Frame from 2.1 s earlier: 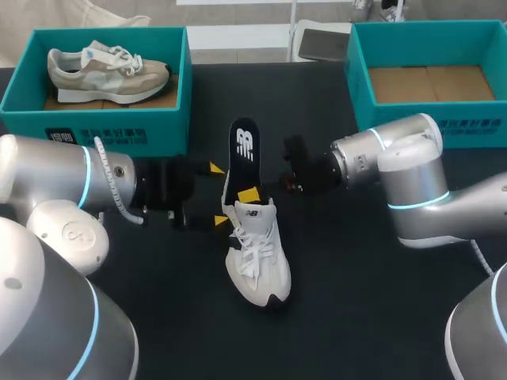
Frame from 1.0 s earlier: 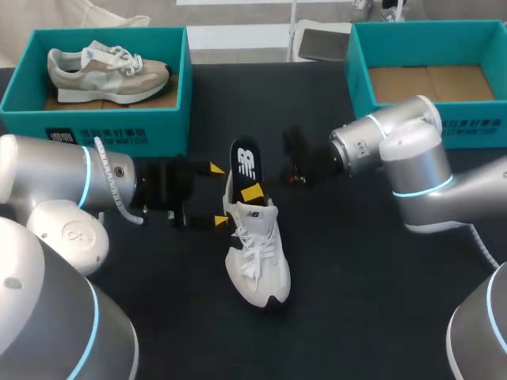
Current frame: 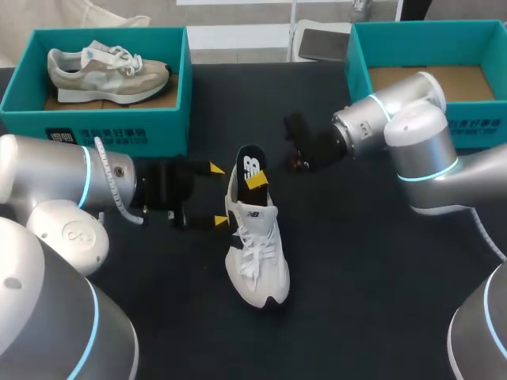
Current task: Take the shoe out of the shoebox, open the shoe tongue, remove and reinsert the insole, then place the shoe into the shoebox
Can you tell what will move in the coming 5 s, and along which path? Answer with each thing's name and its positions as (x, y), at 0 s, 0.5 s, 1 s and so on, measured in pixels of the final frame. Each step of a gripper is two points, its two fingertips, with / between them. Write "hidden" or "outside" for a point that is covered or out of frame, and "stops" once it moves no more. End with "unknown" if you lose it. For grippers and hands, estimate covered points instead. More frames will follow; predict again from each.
black insole with white logo: (254, 216) (254, 230) (254, 230) (254, 234) stops
robot's left gripper: (221, 180)/(225, 220) (221, 180)/(225, 220) (221, 180)/(225, 220) (221, 180)/(225, 220) (221, 180)/(225, 220) (221, 180)/(225, 220) (221, 180)/(225, 220) (223, 180)/(225, 220) (197, 165)/(197, 205) (166, 144)/(161, 184) (154, 137)/(149, 177)
robot's right gripper: (247, 189)/(247, 188) (245, 207)/(244, 207) (245, 192)/(245, 192) (244, 197)/(244, 197) (242, 202)/(242, 202) (239, 190)/(238, 190) (238, 158)/(237, 157) (250, 148)/(250, 148) (252, 147)/(252, 147) (252, 148)/(252, 148) (249, 168)/(249, 168)

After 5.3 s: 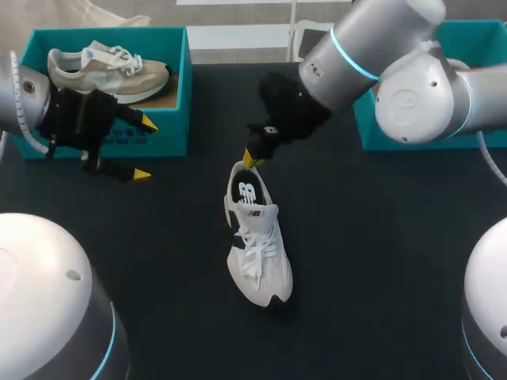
robot's right gripper: (246, 168)/(246, 168) (245, 166)/(245, 166) (240, 185)/(240, 185) (243, 204)/(243, 204) (255, 209)/(255, 209) (245, 219)/(245, 219) (243, 192)/(243, 192) (245, 202)/(245, 202) (254, 191)/(254, 191) (244, 201)/(244, 201) (250, 204)/(250, 204)

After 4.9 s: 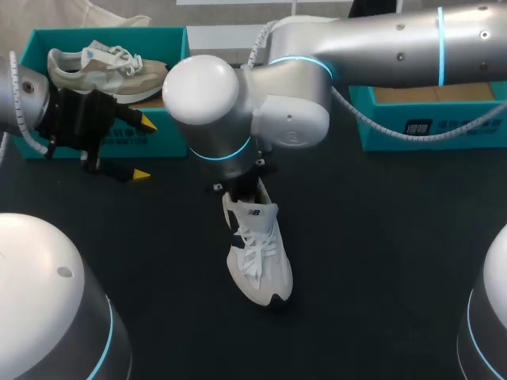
robot's right gripper: (249, 200)/(249, 200) (250, 213)/(250, 213) (240, 211)/(240, 211) (248, 222)/(258, 220) (228, 221)/(267, 210) (231, 218)/(272, 206) (238, 222)/(282, 212) (238, 230)/(266, 224) (244, 223)/(270, 218) (243, 217)/(274, 209) (247, 211)/(257, 208)

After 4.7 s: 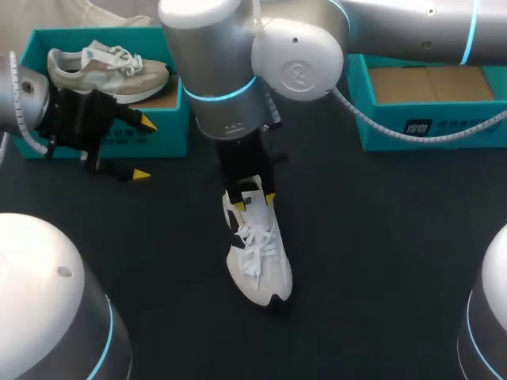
white sneaker: (256, 234) (256, 234) (256, 234) (256, 234) (256, 234) (256, 234) (256, 234) (256, 234) (256, 212) (256, 184) (274, 164)
black insole with white logo: (255, 239) (255, 239) (255, 239) (255, 239) (255, 239) (255, 239) (255, 239) (255, 239) (255, 218) (255, 191) hidden
robot's right gripper: (245, 213)/(267, 207) (249, 211)/(260, 208) (244, 207)/(257, 203) (232, 192)/(253, 179) (224, 202)/(248, 168) (246, 180)/(251, 143) (250, 187)/(239, 164) (244, 188)/(240, 173) (244, 184)/(244, 178) (245, 143)/(244, 139) (264, 99)/(263, 94)

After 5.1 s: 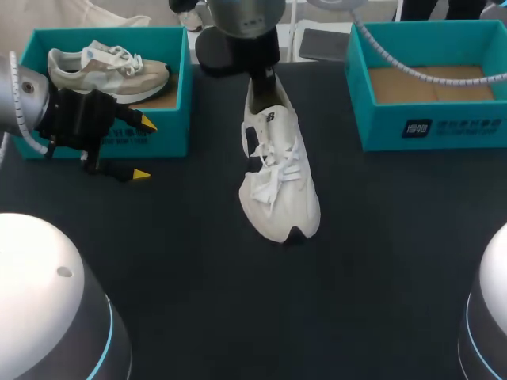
white sneaker: (278, 161) (320, 134) (380, 96) (404, 83) (439, 69) (468, 55) (493, 42) (492, 35) (462, 29) (453, 10) (457, 12)
robot's right gripper: (265, 99)/(264, 94) (314, 74)/(313, 70) (371, 36)/(370, 31) (381, 35)/(380, 31) (447, 13)/(445, 9) (463, 5)/(463, 1) outside outside outside outside outside

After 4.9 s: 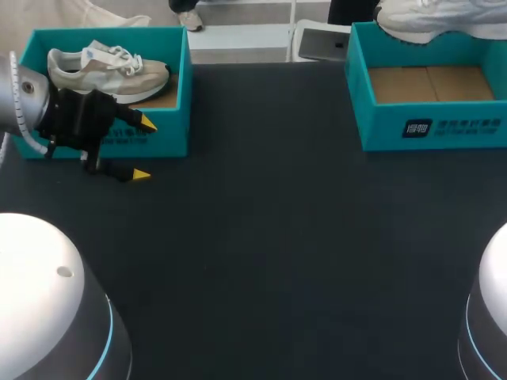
white sneaker: (455, 8) (467, 26) (464, 36) (455, 53) (451, 66) (450, 77) (448, 87) (445, 95) (444, 101) stops
robot's right gripper: outside outside outside outside outside outside outside outside (502, 103)/(505, 102) (494, 108)/outside (486, 102)/outside

